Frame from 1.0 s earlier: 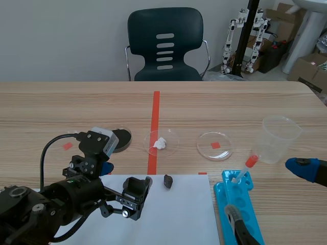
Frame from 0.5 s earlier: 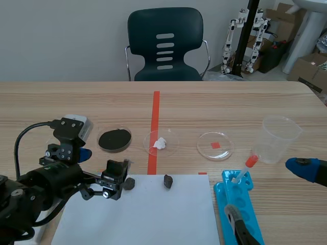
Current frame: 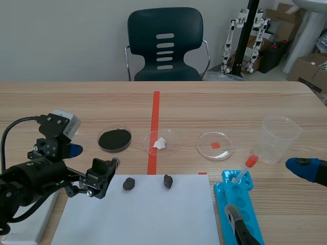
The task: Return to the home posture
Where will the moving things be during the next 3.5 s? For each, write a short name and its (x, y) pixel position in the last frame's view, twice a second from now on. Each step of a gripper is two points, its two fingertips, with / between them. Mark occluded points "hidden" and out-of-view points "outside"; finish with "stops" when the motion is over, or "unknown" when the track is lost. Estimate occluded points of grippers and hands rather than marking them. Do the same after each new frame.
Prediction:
left gripper: (81, 149)/(116, 160) (68, 153)/(106, 176) (54, 158)/(96, 193) (49, 159)/(92, 198) stops

